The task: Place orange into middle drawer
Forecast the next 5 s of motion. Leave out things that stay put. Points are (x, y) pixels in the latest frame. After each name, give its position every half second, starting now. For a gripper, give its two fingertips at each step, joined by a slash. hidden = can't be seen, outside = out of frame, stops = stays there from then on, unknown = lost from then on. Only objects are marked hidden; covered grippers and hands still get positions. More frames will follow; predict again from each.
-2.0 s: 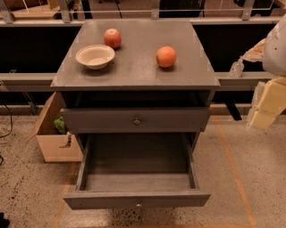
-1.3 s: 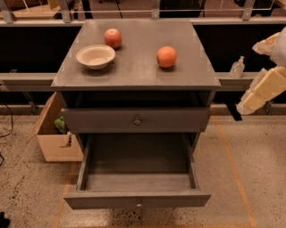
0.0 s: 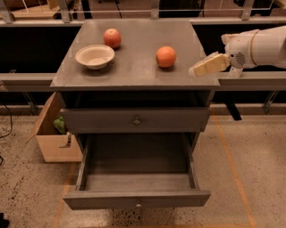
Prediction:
orange: (166, 57) (166, 57) (166, 57) (166, 57) (166, 57) (166, 57) (166, 57) (166, 57) (168, 56) (170, 54) (172, 52)
white gripper with yellowish fingers: (191, 72)/(223, 37) (184, 72)/(218, 40) (176, 71)/(209, 40) (167, 68)/(199, 40) (163, 67)/(194, 41) (161, 67)/(191, 42) (159, 68)/(186, 43) (157, 68)/(181, 46) (158, 66)/(179, 47) (161, 64)/(178, 47) (164, 61)/(178, 47)

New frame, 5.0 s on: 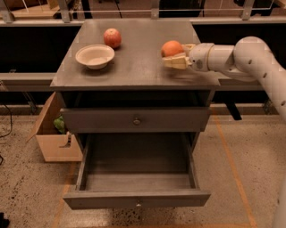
orange: (172, 52) (179, 59) (185, 67) (187, 76) (174, 95) (162, 120) (158, 136) (157, 147) (155, 159) (154, 162) (152, 165)
white gripper with yellowish fingers: (164, 61)/(178, 47) (170, 70)/(183, 53) (176, 79)/(189, 59) (178, 90)/(190, 67) (165, 109)/(177, 86) (155, 133)/(165, 110) (152, 149)/(160, 126) (152, 160)/(157, 138) (152, 171)/(155, 150) (151, 173)/(154, 153) (150, 176)/(152, 156)

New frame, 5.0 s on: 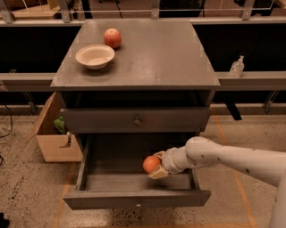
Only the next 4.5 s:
orange: (152, 165) (151, 166) (150, 167) (150, 168) (146, 171) (139, 169) (136, 170) stops
white gripper with yellowish fingers: (150, 176)/(152, 156) (148, 177)/(152, 157) (147, 178)/(151, 159) (147, 179)/(151, 160) (148, 186)/(155, 156) (150, 187)/(160, 151) (153, 182)/(169, 145) (157, 176)/(181, 140) (163, 173)/(194, 138) (167, 171)/(202, 137)

